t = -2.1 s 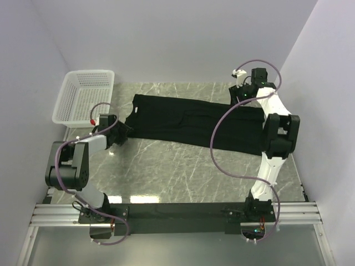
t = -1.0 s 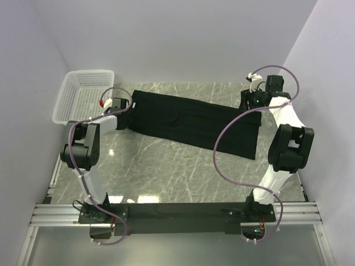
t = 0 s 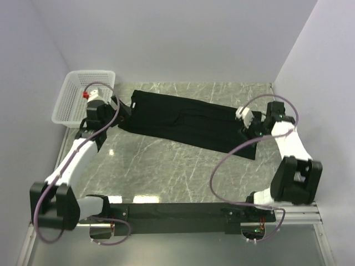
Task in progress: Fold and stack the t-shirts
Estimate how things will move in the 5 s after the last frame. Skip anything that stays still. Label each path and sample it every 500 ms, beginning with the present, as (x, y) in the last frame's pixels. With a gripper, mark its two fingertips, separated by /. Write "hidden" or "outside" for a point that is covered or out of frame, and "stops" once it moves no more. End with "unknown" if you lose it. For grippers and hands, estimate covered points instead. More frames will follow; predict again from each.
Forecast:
black t-shirt: (192, 122) (192, 123) (192, 126) (191, 129) (192, 135) (193, 138) (193, 138) (193, 138) (193, 138) (196, 137) (207, 135)
robot's left gripper: (114, 117)/(129, 108) (104, 132)/(118, 122) (105, 134)/(119, 124) (106, 137)/(120, 126) (111, 139)/(124, 129) (113, 141)/(125, 130) (117, 142)/(128, 130) (119, 140)/(129, 128) stops
robot's right gripper: (243, 142)/(248, 133) (241, 162)/(245, 153) (241, 155)/(244, 150) (239, 159)/(239, 159) (226, 187)/(225, 179) (205, 143)/(210, 132) (197, 107)/(204, 103) (197, 115)/(204, 113) (198, 116)/(201, 115) (201, 115)/(201, 115) (219, 114)/(219, 114)

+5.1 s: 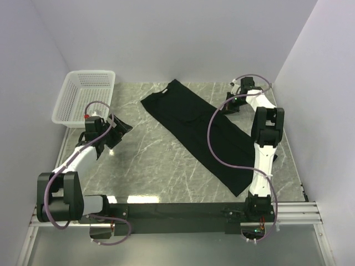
black t-shirt: (208, 135) (211, 136) (211, 136) (211, 136) (204, 135) (193, 133) stops
robot's left gripper: (121, 139)/(131, 127) (141, 139)/(151, 130) (155, 123)/(162, 114) (158, 114)/(160, 111) (151, 111)/(151, 111) (136, 111)/(136, 111) (133, 110)/(138, 105) (143, 109)/(154, 105) (175, 153)/(183, 147) (198, 173)/(206, 165) (210, 198)/(220, 190)
robot's right gripper: (221, 114)/(221, 114) (232, 110)/(241, 110) (240, 119)/(250, 116) (240, 119)/(251, 117) (243, 119)/(254, 117) (243, 119)/(253, 117) (242, 121)/(252, 117) (245, 139)/(250, 128) (249, 148)/(256, 143) (249, 150)/(256, 144) (248, 149)/(253, 142)

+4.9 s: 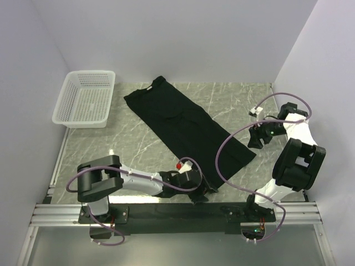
robot's left gripper: (208, 198)/(217, 190) (211, 195)/(219, 187) (209, 194)/(218, 187) (210, 193)/(216, 187) (209, 193)/(218, 186) (209, 193)/(216, 187) (212, 190)/(212, 190) (205, 188)/(205, 188) (207, 190)/(207, 190) stops
robot's right gripper: (248, 146)/(254, 139) (251, 153)/(257, 146) (253, 155)/(259, 148) (255, 159)/(260, 151) (255, 161)/(259, 152) (255, 161)/(259, 152) (256, 170)/(257, 159) (257, 168)/(256, 156) (251, 176)/(249, 164) (250, 171)/(248, 159) (249, 167)/(246, 156)

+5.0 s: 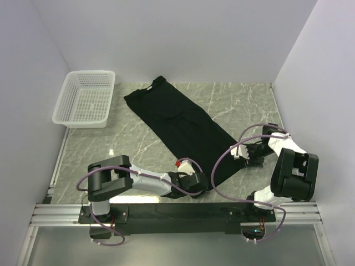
black t-shirt: (188, 132) (188, 132) (187, 131) (182, 125) (178, 121) (175, 119) (174, 118) stops
robot's left gripper: (208, 190)/(208, 190) (208, 190)/(208, 190) (211, 184)/(211, 184) (202, 169)/(202, 169) (188, 151)/(188, 151) (173, 145)/(173, 145) (168, 140)/(168, 140) (166, 136)/(166, 136) (163, 133)/(163, 133) (156, 132)/(162, 125) (151, 125)/(159, 118)
robot's right gripper: (249, 166)/(246, 156) (246, 159)/(246, 159) (245, 152)/(245, 152) (237, 140)/(237, 140) (221, 124)/(221, 124) (208, 113)/(208, 113) (204, 110)/(204, 110) (200, 105)/(200, 105) (197, 104)/(197, 104) (192, 99)/(198, 91) (203, 99)/(208, 90)

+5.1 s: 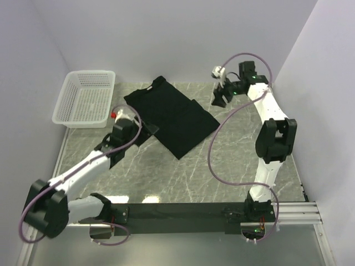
black t-shirt: (173, 117) (173, 117) (173, 117) (173, 117) (173, 117) (173, 117) (173, 117) (172, 117) (179, 127) (186, 138) (191, 144)
robot's left gripper: (150, 135)/(158, 128) (171, 164)/(180, 156) (178, 167)/(184, 158) (180, 162)/(185, 152) (178, 159)/(181, 153) (179, 155)/(179, 155) (179, 155)/(179, 155) (178, 156)/(178, 156) (178, 156)/(178, 156) (183, 168)/(183, 168) (191, 190)/(191, 190)
robot's right gripper: (211, 104)/(215, 95) (224, 138)/(221, 127) (223, 133)/(220, 122) (223, 133)/(221, 123) (223, 134)/(220, 123) (224, 134)/(220, 123) (219, 134)/(215, 125) (218, 128)/(215, 123) (215, 127)/(215, 127) (227, 142)/(227, 142) (241, 165)/(241, 165)

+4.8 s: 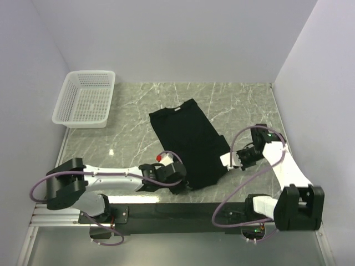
black t-shirt: (190, 145) (192, 142) (191, 136) (189, 132) (188, 132) (186, 130) (183, 124) (179, 117) (178, 115) (177, 112) (177, 111)
robot's left gripper: (191, 187)/(191, 187) (184, 173)/(184, 173) (172, 140)/(172, 140) (167, 132)/(167, 132) (160, 131)/(160, 131) (158, 127)/(158, 127) (156, 120)/(156, 120) (151, 114)/(151, 114) (150, 112)/(150, 112) (146, 111)/(150, 105) (142, 96)/(149, 88)
robot's right gripper: (237, 164)/(237, 164) (240, 148)/(240, 148) (228, 119)/(228, 119) (220, 112)/(220, 112) (212, 110)/(212, 110) (208, 107)/(208, 107) (204, 100)/(204, 100) (197, 91)/(197, 91) (195, 90)/(195, 90) (194, 89)/(199, 84) (197, 90)/(204, 85)

